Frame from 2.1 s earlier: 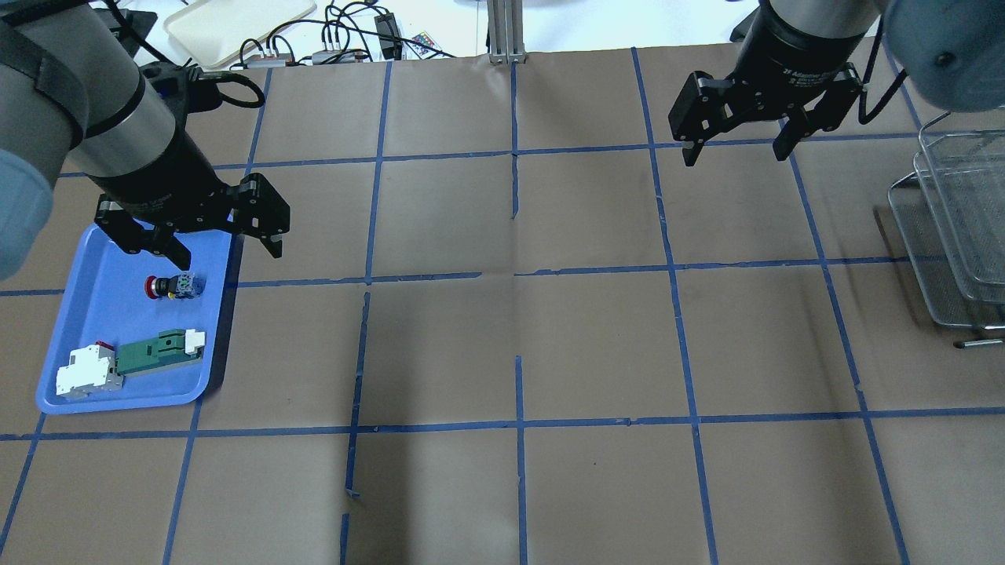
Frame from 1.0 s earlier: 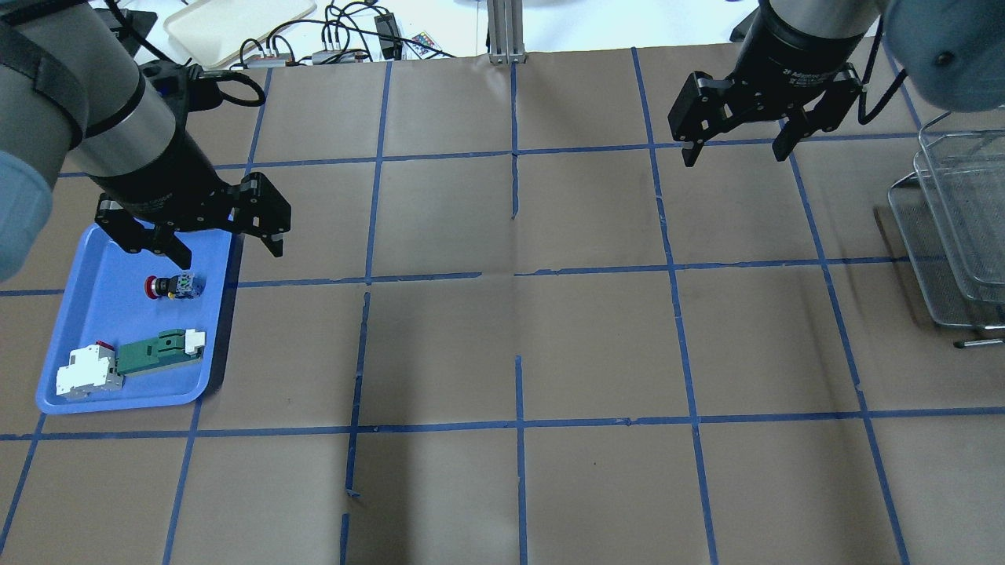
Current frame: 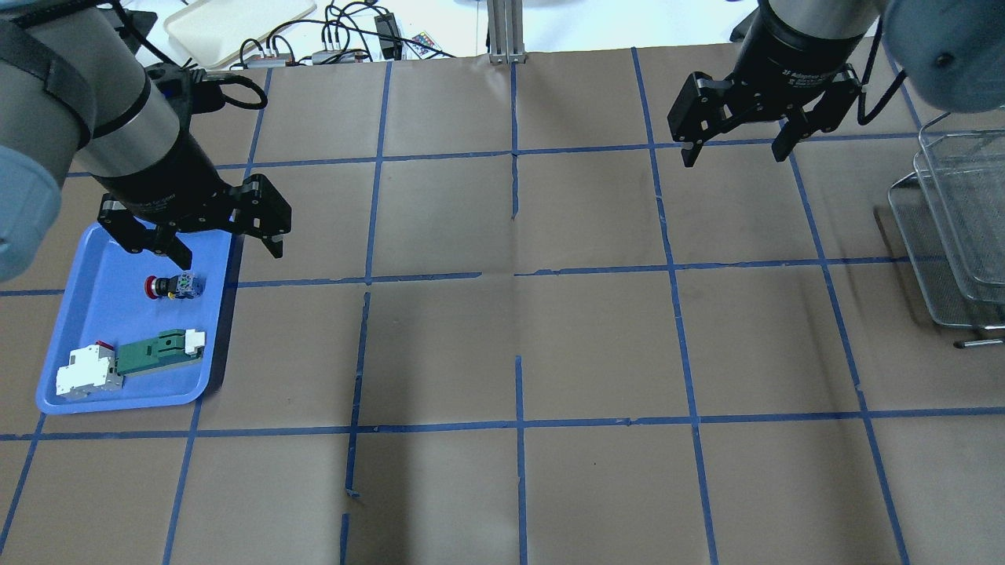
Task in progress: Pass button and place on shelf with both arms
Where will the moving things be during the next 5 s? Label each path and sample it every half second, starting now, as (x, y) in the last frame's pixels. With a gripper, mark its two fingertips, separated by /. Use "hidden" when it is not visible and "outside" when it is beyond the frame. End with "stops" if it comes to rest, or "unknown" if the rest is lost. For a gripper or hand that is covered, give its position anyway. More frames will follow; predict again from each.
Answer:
robot's left gripper: (194, 262)/(277, 251) (190, 260)/(273, 246) (123, 247)/(205, 218) (21, 266)/(79, 208) (30, 284)/(60, 223) (76, 275)/(91, 219) (112, 283)/(124, 231) (136, 296)/(146, 247) (146, 301)/(157, 254) (150, 303)/(160, 258) (157, 296)/(163, 269)

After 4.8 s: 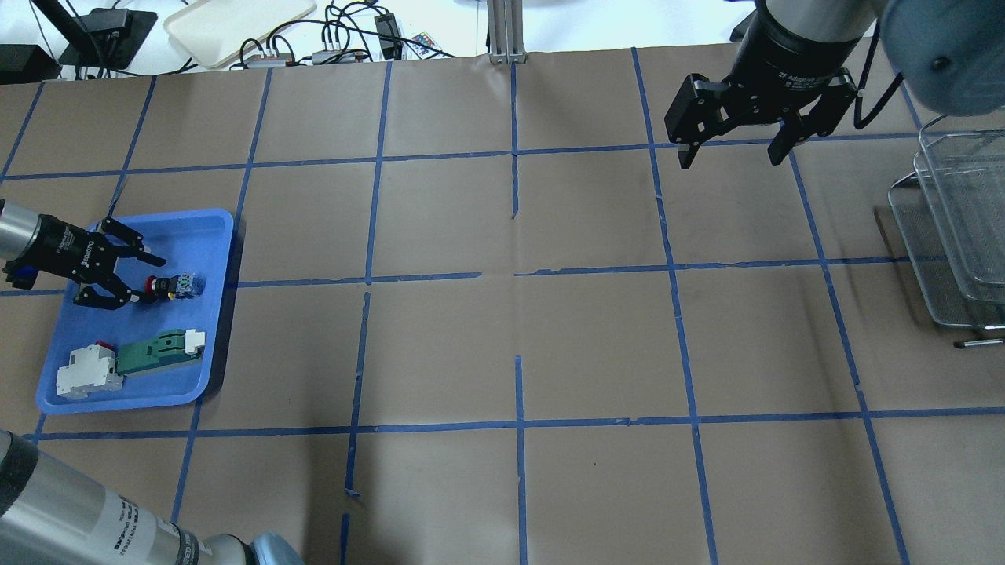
red-capped push button: (170, 287) (165, 281) (160, 274) (188, 229) (278, 206) (390, 196) (487, 189) (541, 192) (578, 194) stops
robot's left gripper: (153, 300)/(162, 263) (159, 294)/(164, 273) (148, 285)/(153, 264) (160, 242)/(164, 219) (266, 198)/(269, 173) (391, 195)/(393, 169) (470, 204)/(469, 176) (532, 213)/(529, 184) (554, 211)/(550, 181) stops
robot's right gripper: (687, 162)/(770, 158) (686, 162)/(769, 158) (686, 162)/(769, 158) (685, 161)/(768, 156) (655, 164)/(733, 155) (627, 176)/(695, 151) (626, 190)/(672, 139) (627, 218)/(641, 150) (625, 226)/(618, 153) (620, 226)/(615, 153) (607, 227)/(606, 156)

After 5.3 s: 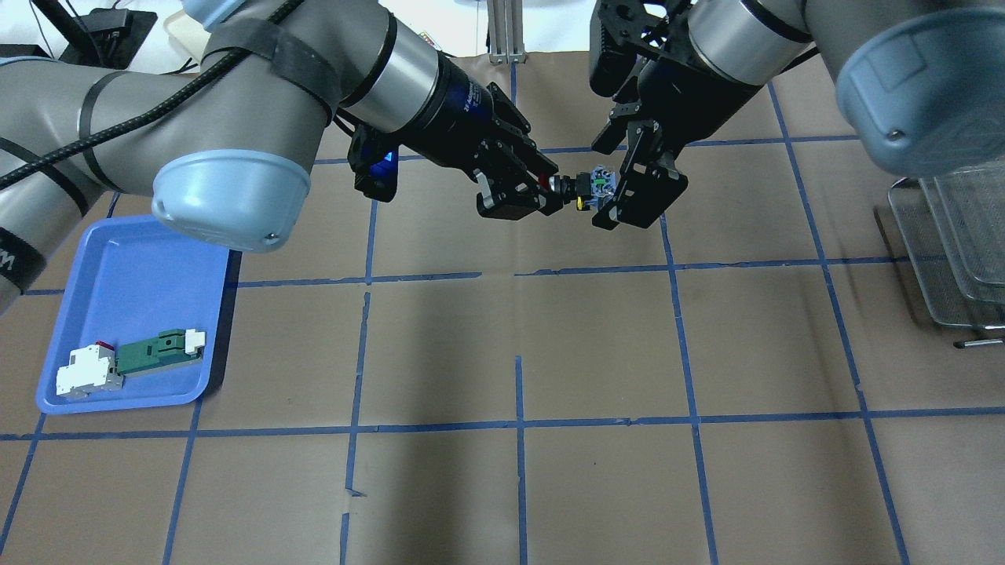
red-capped push button: (581, 190) (580, 190) (577, 189) (572, 188) (594, 183) (628, 176) (698, 167) (866, 158) (975, 188) (1002, 205) (1002, 206)
robot's left gripper: (557, 206)/(553, 175) (557, 207)/(552, 176) (557, 207)/(552, 176) (556, 207)/(552, 176) (550, 216)/(542, 159) (526, 216)/(518, 148) (400, 202)/(413, 132) (259, 208)/(312, 153) (211, 209)/(289, 184) (167, 243)/(252, 237) (165, 243)/(250, 240)
robot's right gripper: (601, 224)/(600, 155) (595, 224)/(595, 158) (591, 210)/(591, 168) (583, 203)/(583, 172) (581, 205)/(581, 174) (592, 202)/(592, 172) (707, 174)/(708, 146) (895, 161)/(891, 134) outside outside outside

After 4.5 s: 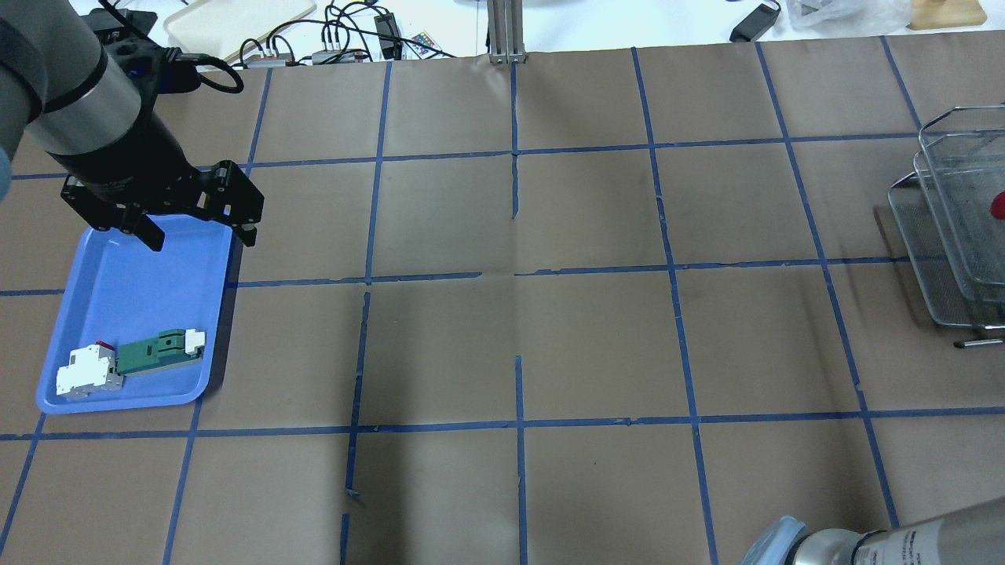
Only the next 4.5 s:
robot's right gripper: outside outside (886, 161)/(903, 99) (752, 163)/(802, 112) (726, 160)/(806, 139) (724, 175)/(811, 170) (738, 165)/(830, 164) (730, 144)/(821, 146) (720, 140)/(810, 144) (719, 141)/(809, 144)

